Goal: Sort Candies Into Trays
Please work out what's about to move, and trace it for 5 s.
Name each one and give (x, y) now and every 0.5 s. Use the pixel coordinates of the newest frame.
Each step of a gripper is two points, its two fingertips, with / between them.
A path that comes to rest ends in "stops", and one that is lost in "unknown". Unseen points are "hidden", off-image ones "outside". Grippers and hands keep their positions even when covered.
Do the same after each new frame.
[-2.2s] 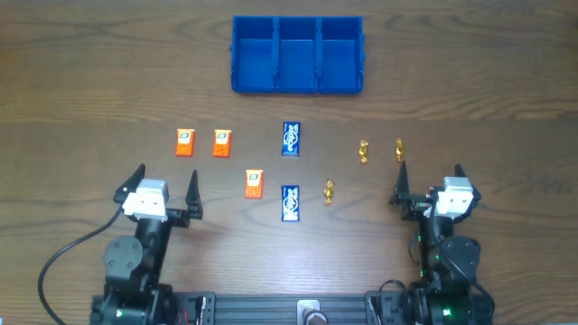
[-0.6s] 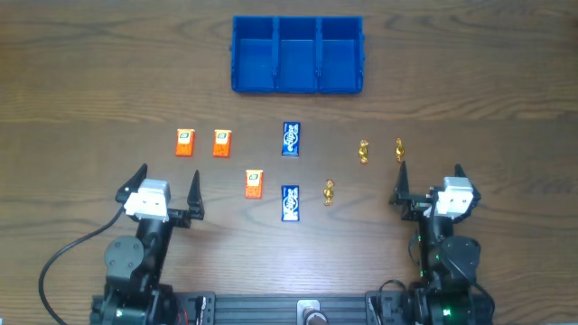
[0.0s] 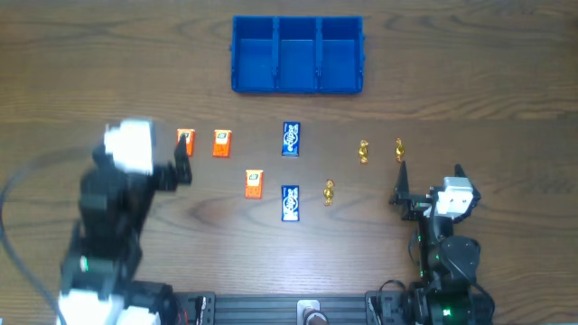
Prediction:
orange Tic Tac box: (185, 143) (185, 143) (185, 143) (185, 143) (185, 143) (185, 142) (184, 140) hidden (260, 43) (257, 54) (255, 61)
robot's left gripper: (136, 119)/(190, 127) (163, 105)/(207, 109) (169, 126)/(209, 128) (173, 131)/(210, 133) (179, 133)/(204, 135) (184, 130)/(200, 131) (183, 128)/(197, 128) outside (259, 23)/(274, 25) (247, 21)/(276, 23) (230, 29)/(271, 31)

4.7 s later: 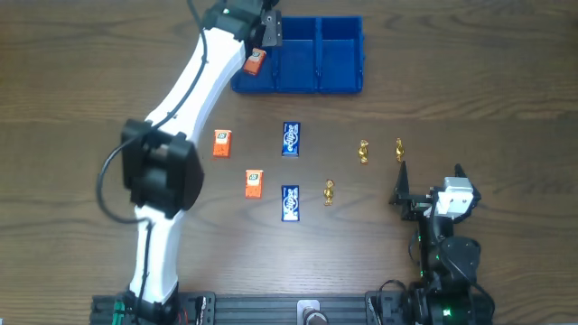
orange Tic Tac box: (222, 144) (222, 144) hidden hidden hidden hidden hidden (249, 55) (249, 60) stops
robot's left gripper: (241, 17)/(277, 18) (226, 82)/(267, 85) (213, 131)/(250, 132) (215, 136)/(249, 136) (228, 137)/(243, 138) (234, 101)/(249, 101) (256, 6)/(272, 6) (244, 29)/(271, 29) (258, 52)/(302, 58) (243, 163)/(278, 165) (246, 180)/(279, 180)

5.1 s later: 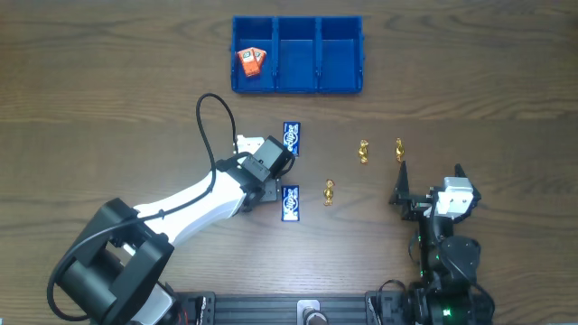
robot's left gripper: (247, 180)/(278, 180) (259, 178)/(273, 178) (255, 137)/(270, 137) (243, 6)/(260, 4) (251, 30)/(265, 29) (228, 22)/(266, 19) outside (88, 100)/(151, 97) (133, 144)/(188, 154) (153, 159)/(201, 170) (153, 159)/(201, 170)

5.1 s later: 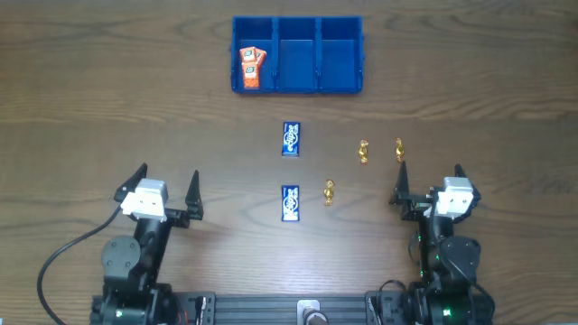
blue Eclipse mint tin: (290, 203) (290, 203) (290, 203) (290, 203) (290, 203) (289, 200) (287, 183) (285, 165) (283, 152) hidden hidden
robot's right gripper: (406, 163)/(455, 165) (396, 162)/(443, 160) (367, 145)/(411, 141) (297, 186)/(339, 182) (275, 211)/(317, 204) (276, 203)/(316, 199) (281, 201)/(303, 199) (283, 197)/(294, 197) (279, 93)/(293, 93) (297, 19)/(311, 20) (293, 43)/(306, 42)

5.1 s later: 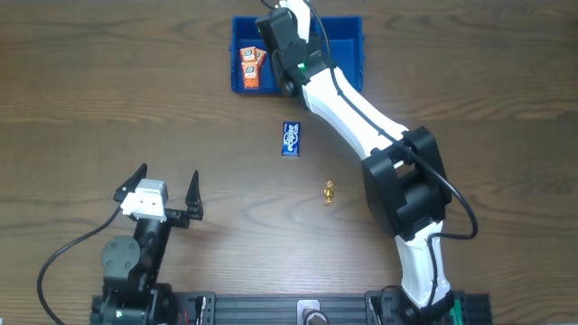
blue Eclipse mint tin: (291, 139) (291, 139) (291, 139) (291, 139) hidden hidden hidden hidden (288, 70) stops
robot's right gripper: (287, 42)/(310, 41) (274, 39)/(319, 35) (271, 123)/(313, 121) (274, 147)/(308, 146) (284, 146)/(295, 146) (289, 118)/(302, 119) (298, 21)/(312, 21) (294, 41)/(308, 40) (282, 46)/(323, 42) (314, 97)/(364, 96) (316, 185)/(356, 184)

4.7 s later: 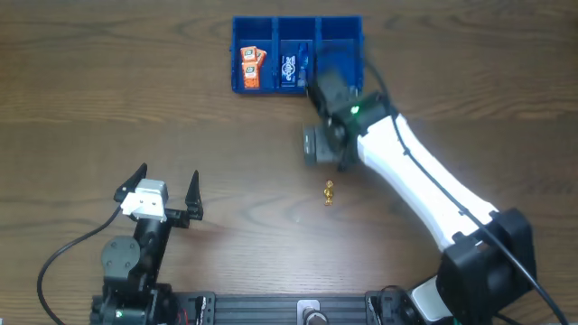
gold-wrapped candy: (329, 192) hidden hidden hidden hidden hidden hidden (338, 72) stops
robot's right gripper: (315, 149)/(360, 147) (318, 191)/(355, 191) (316, 193)/(344, 193) (323, 194)/(335, 194) (324, 188)/(330, 189) (333, 33)/(340, 34) (340, 48)/(346, 48) (331, 52)/(360, 52) (355, 108)/(383, 107) (349, 146)/(373, 145) (353, 151)/(375, 151)

